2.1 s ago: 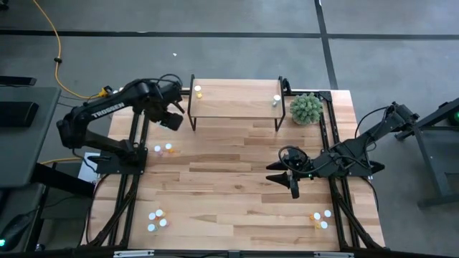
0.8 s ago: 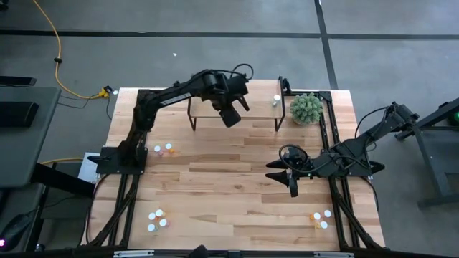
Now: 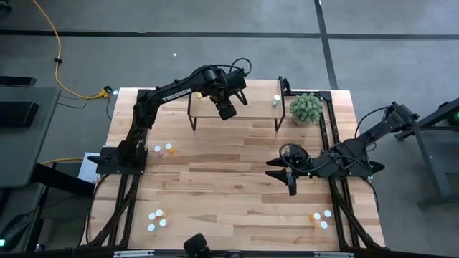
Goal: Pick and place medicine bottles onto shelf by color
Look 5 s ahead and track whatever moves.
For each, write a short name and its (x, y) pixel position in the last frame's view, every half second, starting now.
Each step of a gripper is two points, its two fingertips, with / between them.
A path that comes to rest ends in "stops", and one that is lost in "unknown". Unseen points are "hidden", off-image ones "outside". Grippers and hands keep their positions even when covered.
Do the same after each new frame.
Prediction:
robot's left gripper: (220, 98)/(223, 103) (220, 98)/(223, 104) (220, 97)/(224, 105) (220, 90)/(226, 98) (212, 95)/(216, 103) (186, 120)/(186, 122) (160, 113)/(160, 113) (158, 114)/(158, 114) (158, 111)/(158, 111) stops
robot's right gripper: (265, 173)/(266, 164) (265, 173)/(266, 164) (265, 173)/(266, 164) (265, 170)/(266, 163) (265, 170)/(266, 162) (260, 156)/(263, 147) (237, 135)/(242, 127) (219, 115)/(228, 106) (216, 107)/(225, 98) (215, 103)/(224, 96) (216, 103)/(222, 98)

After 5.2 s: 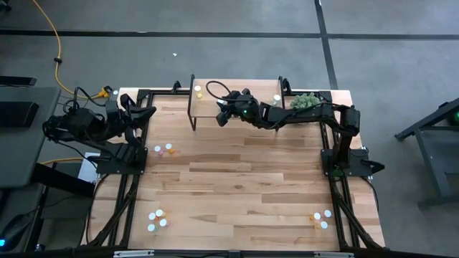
teal bottle with white cap: (220, 104) (230, 104) (257, 110) (274, 111) (276, 108) (276, 108) (277, 108) (277, 108) hidden hidden (277, 108)
robot's left gripper: (157, 109)/(157, 109) (157, 109)/(157, 109) (157, 108)/(157, 108) (156, 106)/(156, 106) (156, 105)/(156, 105) (156, 105)/(156, 105) (156, 105)/(156, 105) (156, 105)/(156, 105) (156, 105)/(156, 105) (158, 115)/(158, 115) (173, 121)/(173, 121)
robot's right gripper: (217, 102)/(221, 98) (220, 102)/(223, 99) (258, 110)/(262, 107) (273, 107)/(277, 105) (271, 106)/(276, 103) (272, 105)/(276, 103) (271, 105)/(279, 102) (270, 106)/(280, 101) (268, 99)/(278, 94) (258, 103)/(261, 95) (258, 133)/(258, 122)

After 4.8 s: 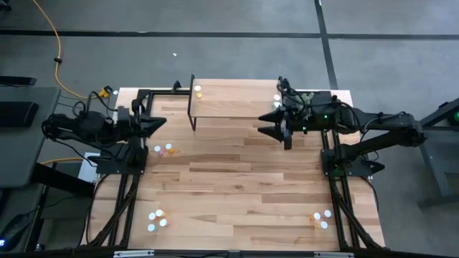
robot's left gripper: (168, 120)/(168, 120) (181, 122)/(181, 122) (175, 178)/(173, 187) (141, 230)/(140, 242) (148, 220)/(148, 232) (148, 223)/(149, 235) (149, 224)/(151, 236) stops

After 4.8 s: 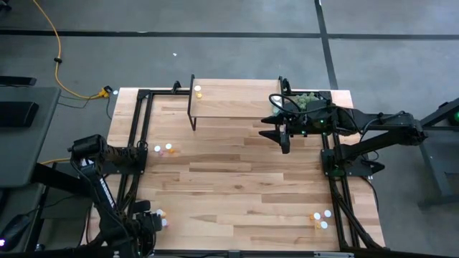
teal bottle with white cap: hidden hidden hidden hidden (163, 195) (199, 127) hidden hidden hidden hidden hidden
robot's left gripper: (154, 224)/(154, 233) (152, 225)/(153, 234) (152, 226)/(153, 233) (146, 234)/(146, 240) (171, 191)/(171, 197) (204, 119)/(205, 125) (215, 100)/(216, 106) (220, 103)/(222, 109) (219, 97)/(221, 102) (217, 101)/(218, 107) (218, 101)/(218, 108)

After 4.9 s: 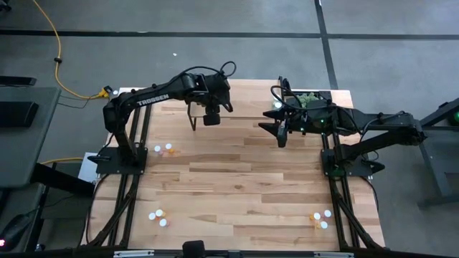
robot's left gripper: (218, 102)/(218, 107) (219, 102)/(219, 110) (222, 96)/(223, 105) (221, 88)/(224, 97) (197, 92)/(197, 92) (161, 100)/(161, 100) (156, 102)/(156, 102) (156, 104)/(156, 104) (161, 105)/(161, 105) (164, 103)/(164, 103) (166, 104)/(166, 104)
robot's right gripper: (258, 124)/(262, 115) (258, 124)/(262, 115) (258, 124)/(262, 115) (258, 124)/(262, 115) (258, 124)/(262, 115) (232, 126)/(236, 119) (212, 119)/(212, 119) (210, 118)/(210, 118) (214, 112)/(214, 112) (213, 108)/(213, 108) (214, 108)/(214, 108)

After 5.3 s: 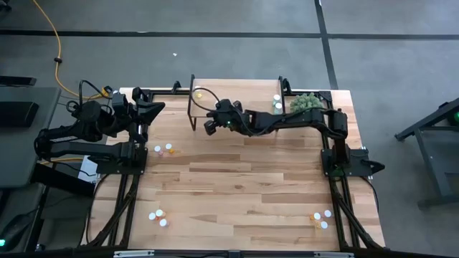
robot's right gripper: (210, 112)/(210, 112) (208, 129)/(208, 129) (214, 107)/(217, 104) (208, 106)/(218, 96) (211, 109)/(220, 99) (212, 106)/(221, 98) (215, 107)/(222, 100) stops

